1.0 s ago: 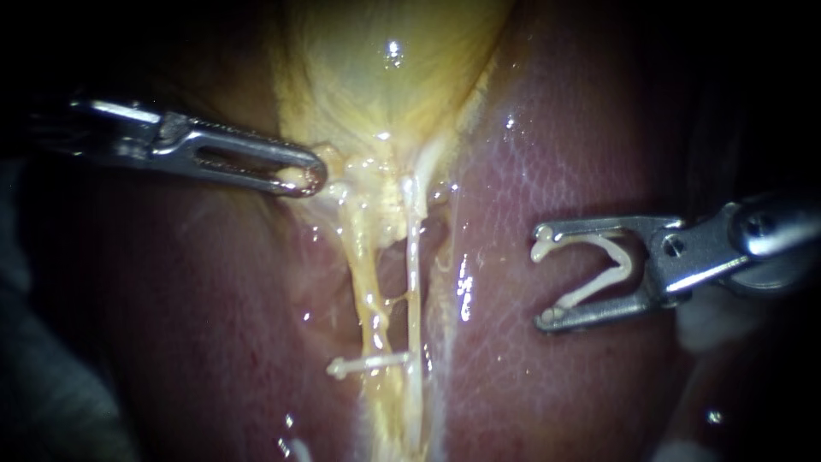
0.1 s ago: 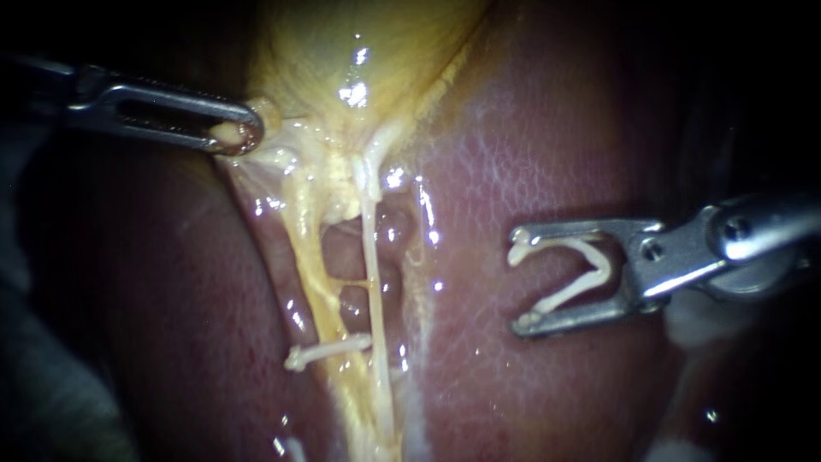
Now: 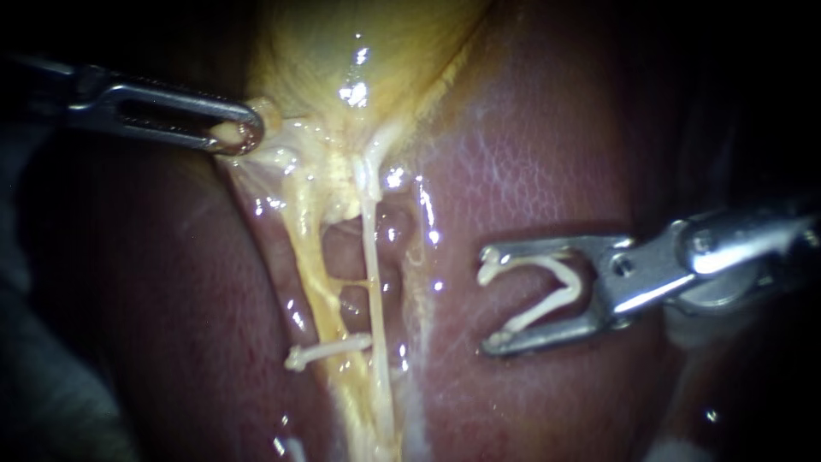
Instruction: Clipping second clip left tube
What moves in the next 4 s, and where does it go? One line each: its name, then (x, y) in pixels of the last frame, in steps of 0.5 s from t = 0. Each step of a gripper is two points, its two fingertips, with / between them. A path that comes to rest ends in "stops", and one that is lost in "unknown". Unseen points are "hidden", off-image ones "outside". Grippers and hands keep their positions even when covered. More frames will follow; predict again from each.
white surgical clip: (531, 293) (441, 317) (404, 309) (396, 304) (378, 302) (343, 321) (321, 329) (313, 330) (309, 327)
right gripper: (482, 254)/(485, 346) (391, 280)/(395, 368) (362, 281)/(361, 354) (357, 277)/(354, 343) (337, 276)/(332, 341) (303, 294)/(295, 361) (278, 304)/(278, 371) (268, 314)/(268, 365) (264, 326)/(263, 349)

